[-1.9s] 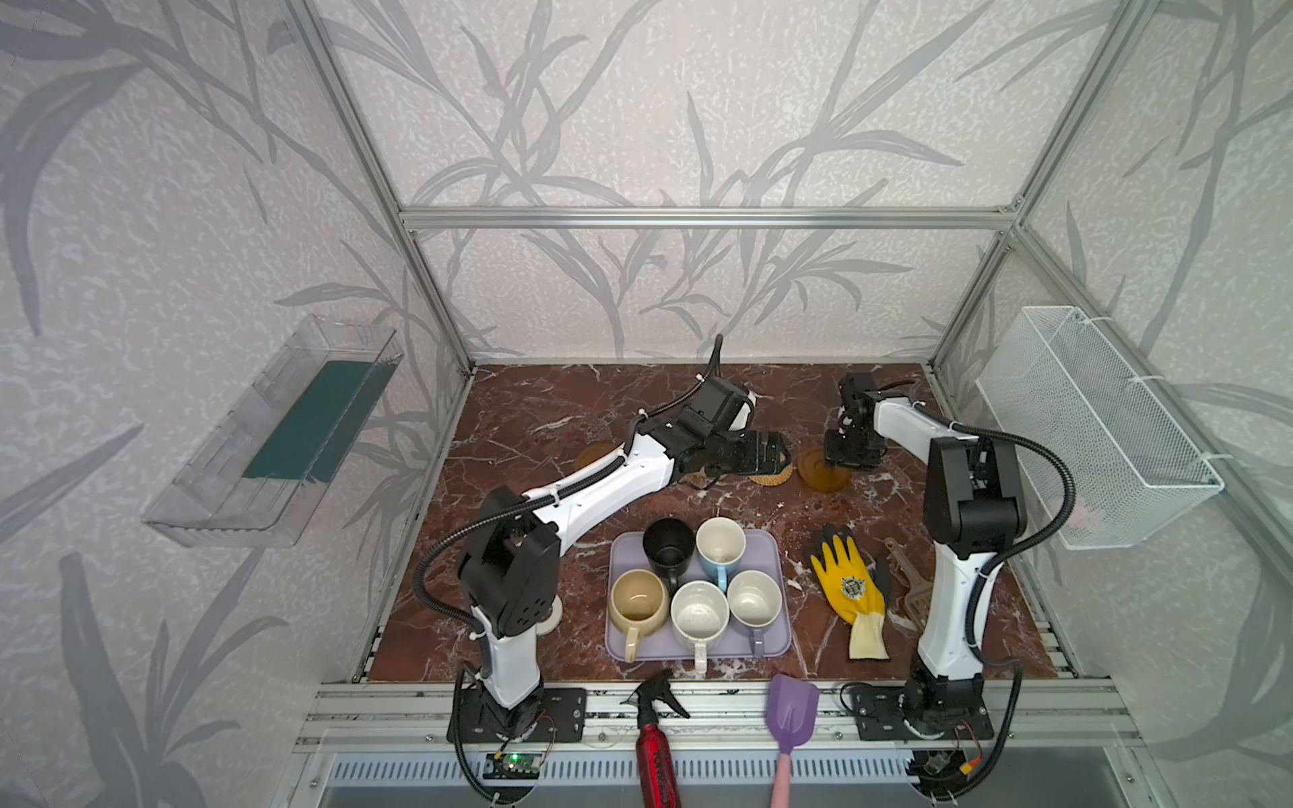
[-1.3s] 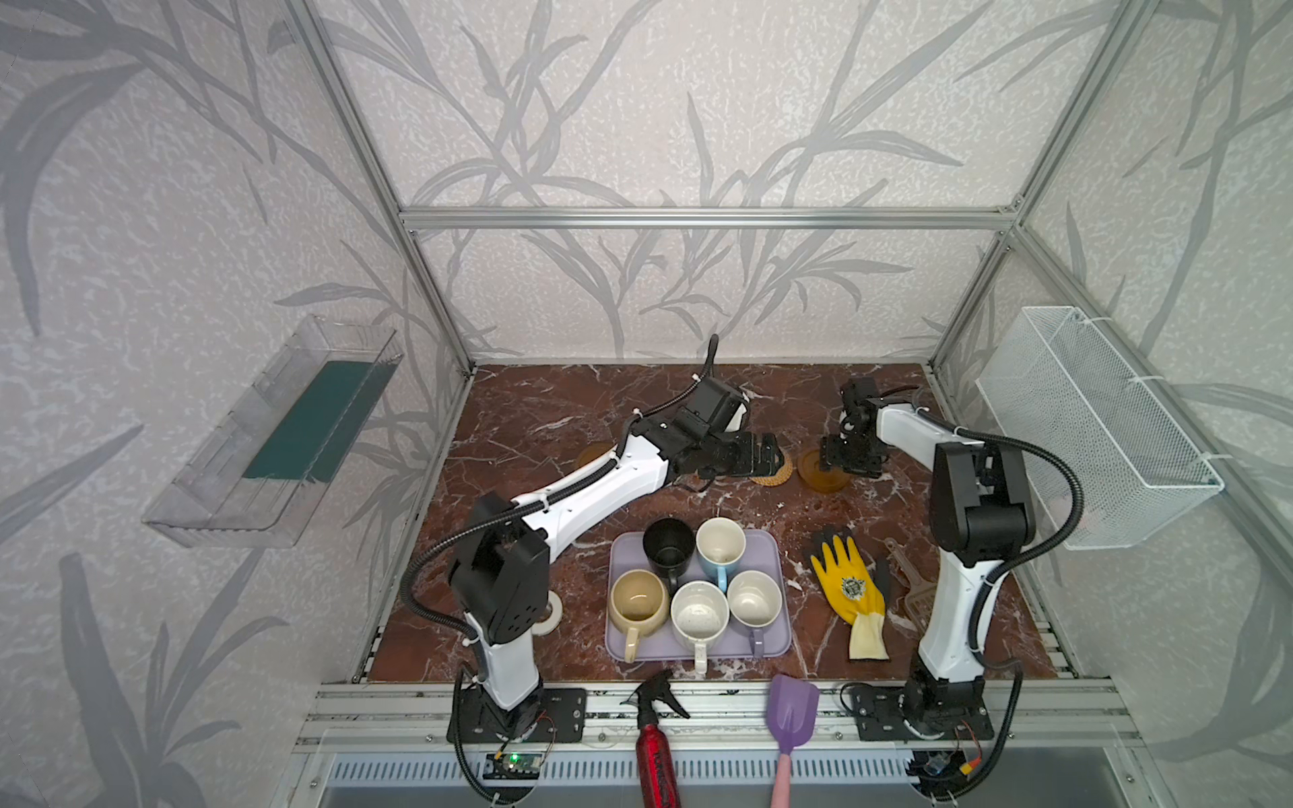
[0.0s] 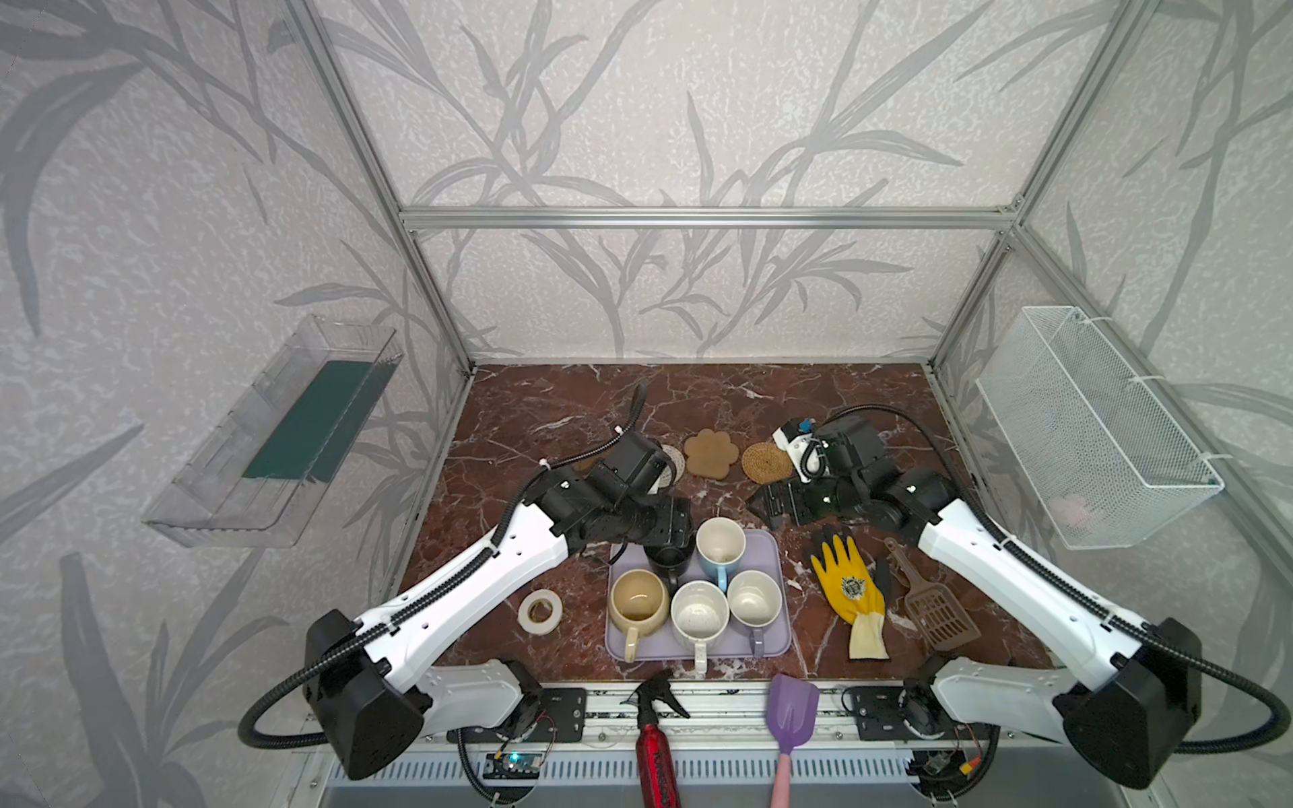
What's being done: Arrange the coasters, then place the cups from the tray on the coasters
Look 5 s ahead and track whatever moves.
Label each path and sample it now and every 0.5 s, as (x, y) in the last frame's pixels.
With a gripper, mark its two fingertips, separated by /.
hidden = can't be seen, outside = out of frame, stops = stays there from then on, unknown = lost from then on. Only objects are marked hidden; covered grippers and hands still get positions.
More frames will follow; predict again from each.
robot's left gripper: (647, 526)/(693, 528) (647, 562)/(686, 566) (658, 572)/(683, 575) (664, 574)/(684, 576) (662, 573)/(680, 575) (664, 573)/(681, 574) (665, 572)/(680, 573) (667, 574)/(676, 575) (667, 572)/(675, 573) (666, 566)/(673, 566) (661, 537)/(669, 537)
robot's right gripper: (747, 506)/(789, 493) (731, 532)/(771, 518) (732, 533)/(773, 520) (730, 532)/(771, 519) (730, 533)/(771, 520) (729, 535)/(770, 521) (728, 538)/(767, 522) (724, 539)/(764, 521) (723, 545)/(760, 525) (720, 539)/(755, 518) (712, 532)/(744, 508)

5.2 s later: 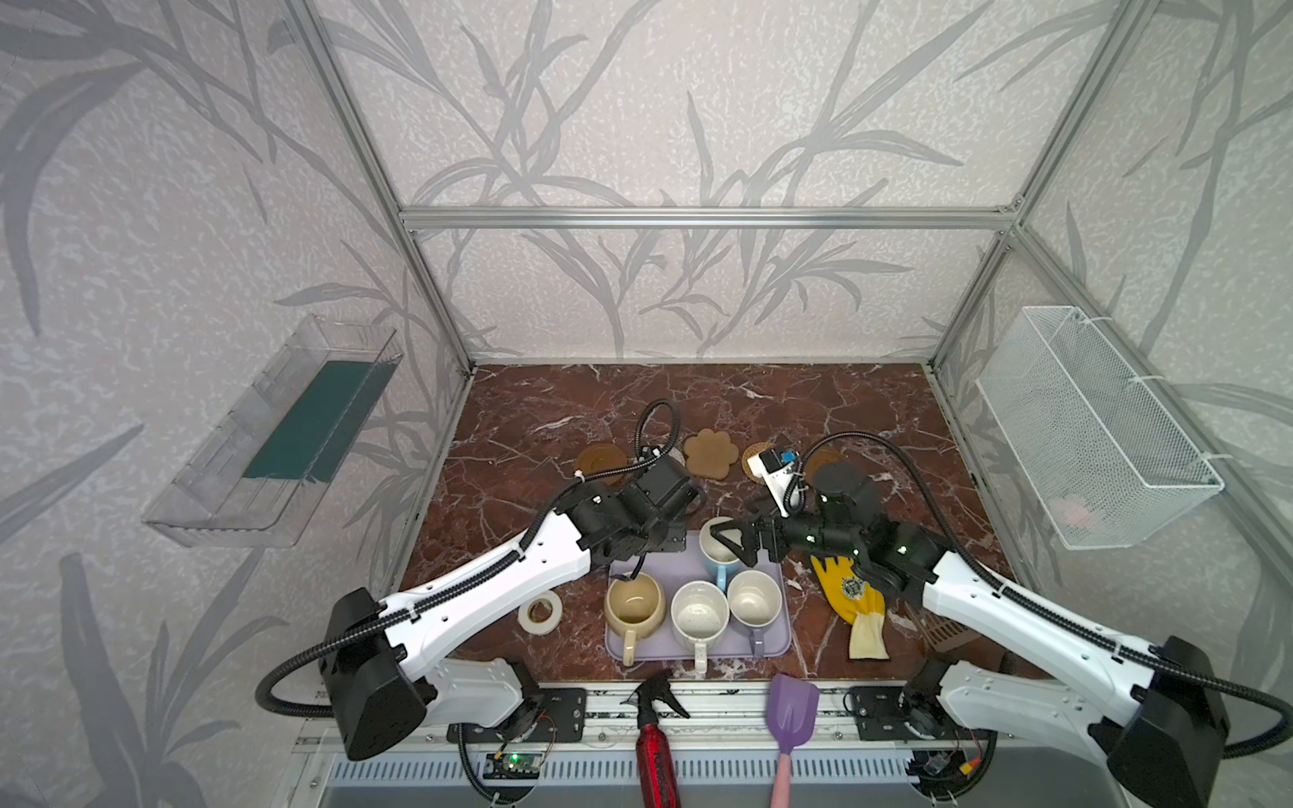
robot's left gripper: (661, 526)/(669, 526) (640, 499)/(648, 498) (611, 476)/(619, 476) (598, 468)/(606, 467) (587, 467)/(593, 466) (594, 470)/(601, 469) (598, 470)/(605, 469) (598, 471)/(605, 470) (592, 475)/(609, 472) (575, 468)/(621, 459) (578, 462)/(627, 447)
robot's right gripper: (711, 532)/(742, 507) (700, 503)/(736, 483) (678, 476)/(717, 463) (653, 459)/(693, 452) (633, 451)/(673, 447) (631, 453)/(672, 450) (633, 457)/(674, 454) (634, 460)/(674, 456) (632, 458)/(673, 455) (635, 461)/(676, 458) (660, 470)/(703, 464)

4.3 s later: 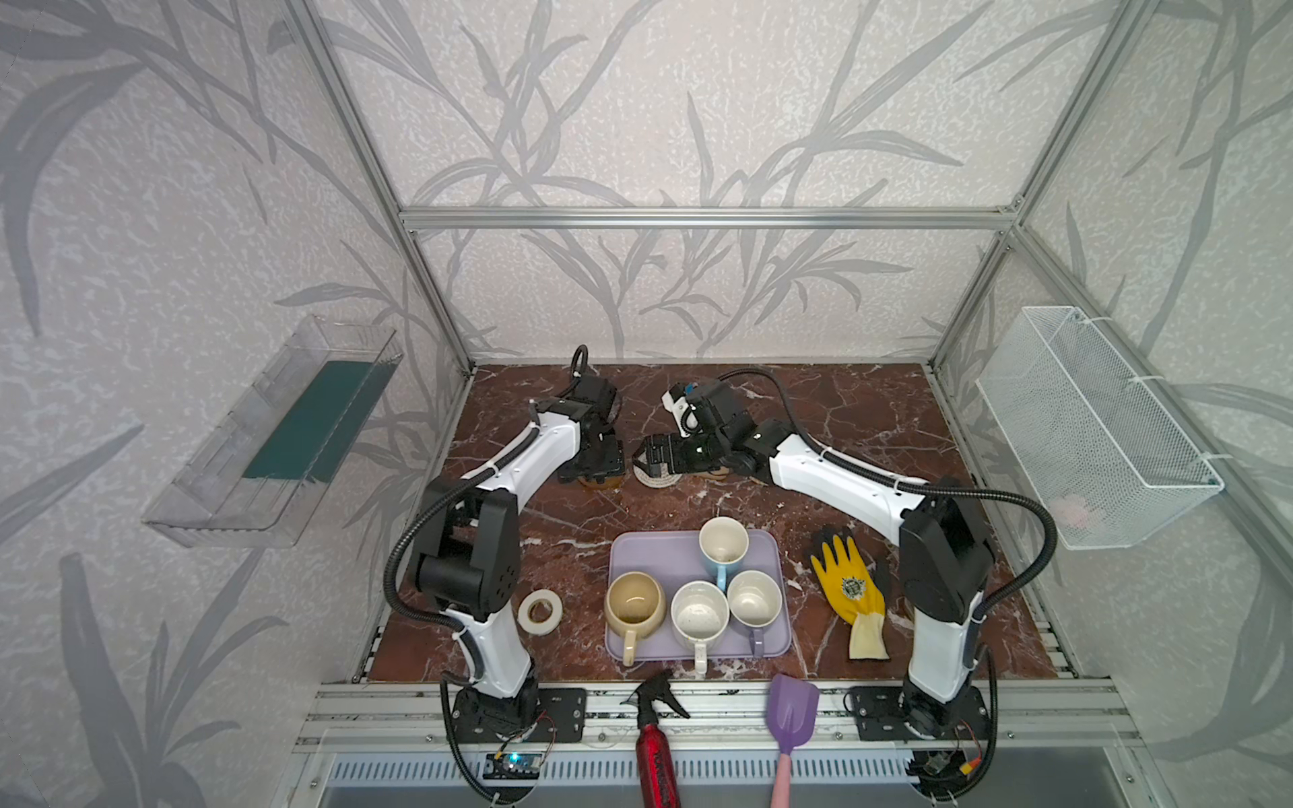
robot's left gripper: (578, 475)/(615, 470) (573, 461)/(623, 449) (593, 470)/(641, 455) (626, 523)/(675, 515) (630, 551)/(679, 543) stops
robot's right gripper: (632, 460)/(673, 457) (647, 462)/(689, 457) (680, 490)/(725, 479) (701, 538)/(747, 521) (712, 563)/(754, 549) (717, 566)/(740, 560) (712, 578)/(729, 573) (713, 575)/(728, 571) stops

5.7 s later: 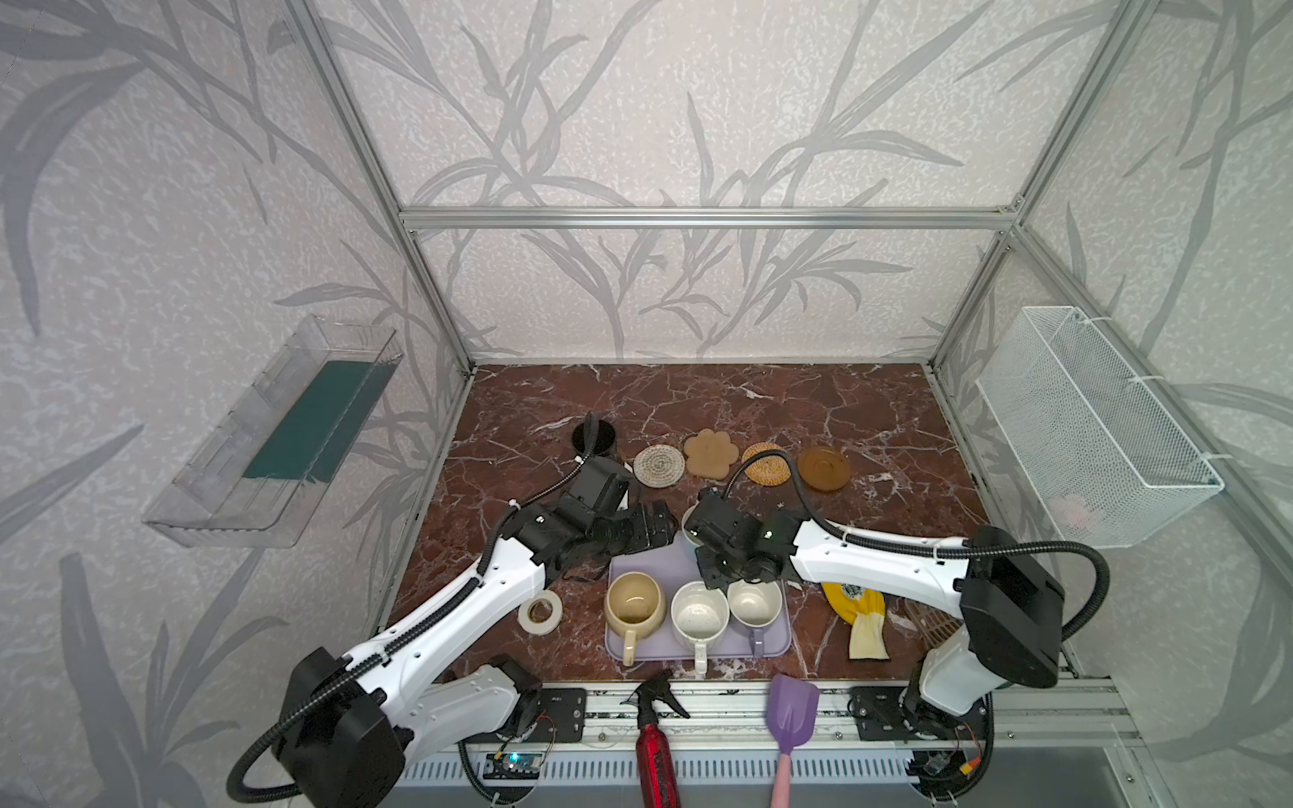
light blue and white mug: (707, 529) (706, 525) (708, 516) (705, 485) (685, 451) (665, 442) stops
robot's left gripper: (631, 539)/(678, 526) (637, 532)/(682, 516) (642, 527)/(685, 510) (637, 501)/(681, 484) (610, 473)/(650, 450) (581, 462)/(623, 436) (578, 464)/(618, 438) stops
robot's right gripper: (709, 564)/(716, 561) (707, 562)/(714, 559) (713, 545)/(721, 542) (711, 515)/(719, 513) (694, 482)/(702, 481) (676, 462)/(684, 461) (663, 450)/(671, 450) (659, 459)/(667, 459) (657, 463)/(664, 463) (655, 465)/(662, 465) (652, 475)/(666, 474)

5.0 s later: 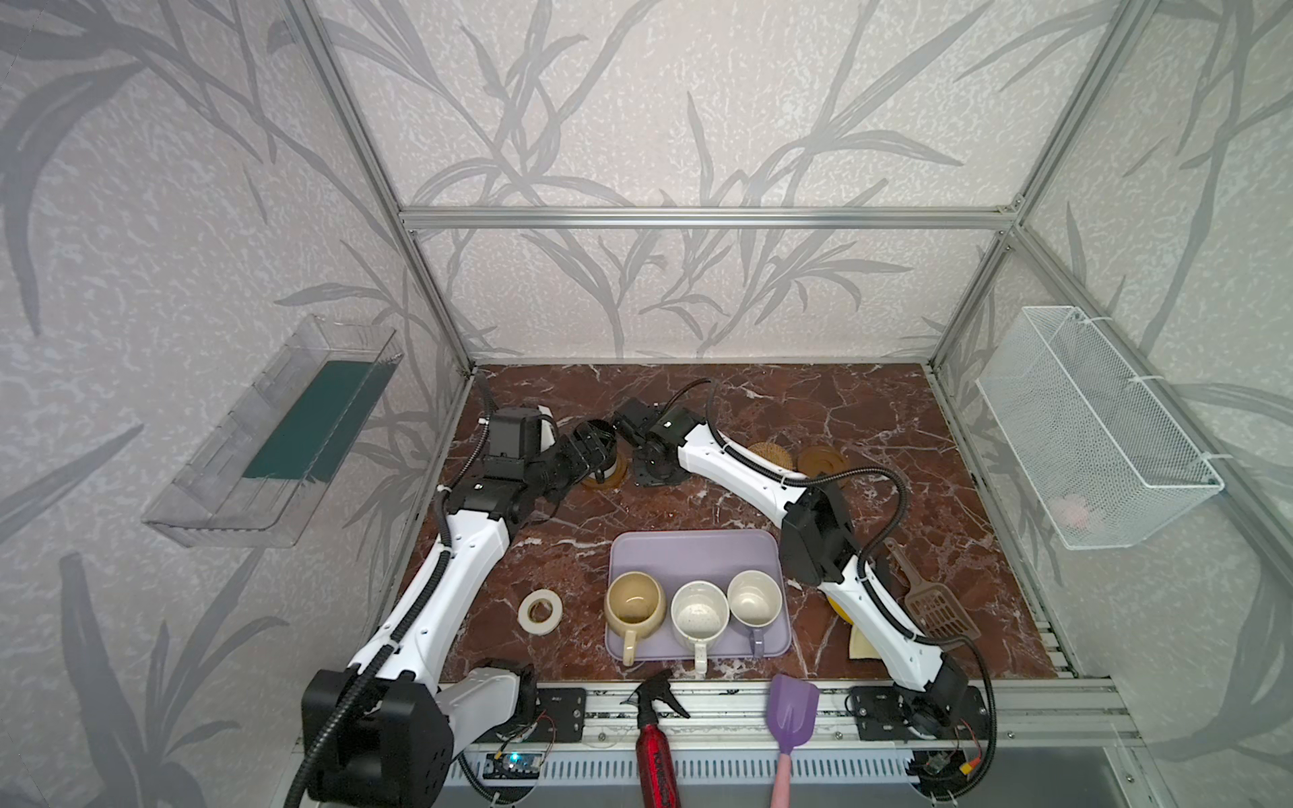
robot's left gripper: (579, 470)/(613, 439) (579, 477)/(613, 445) (582, 506)/(622, 478) (596, 548)/(647, 529) (597, 588)/(654, 578) (596, 628)/(654, 622) (606, 647)/(652, 642) (615, 647)/(645, 645) (621, 644)/(639, 644) (624, 642)/(635, 642) (620, 637)/(630, 637)
robot's right gripper: (652, 475)/(666, 474) (654, 481)/(677, 478) (656, 470)/(702, 464) (681, 493)/(726, 472) (688, 535)/(725, 508) (695, 556)/(726, 526) (693, 567)/(724, 539) stops

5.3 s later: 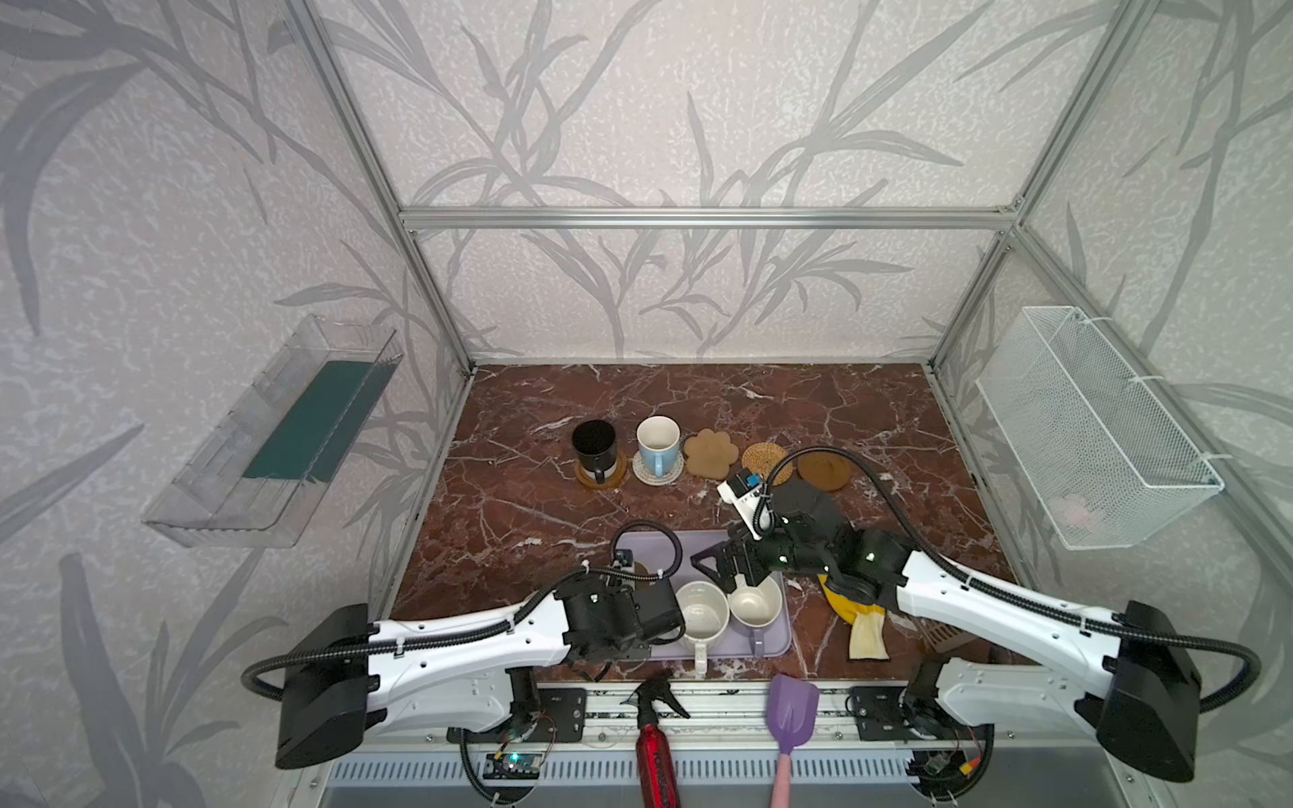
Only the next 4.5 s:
tan mug: (630, 592) (630, 582) (634, 559) hidden hidden hidden hidden hidden hidden hidden
robot's left gripper: (619, 634)/(629, 634) (622, 621)/(632, 622) (618, 598)/(628, 598) (646, 552)/(656, 553) (670, 508)/(679, 510) (702, 470)/(711, 471) stops
robot's right gripper: (692, 562)/(727, 536) (692, 559)/(727, 533) (697, 549)/(734, 524) (709, 517)/(748, 498) (737, 471)/(775, 462) (756, 465)/(788, 454) (762, 448)/(794, 443) (769, 453)/(799, 453) (765, 460)/(794, 460) (764, 462)/(793, 461)

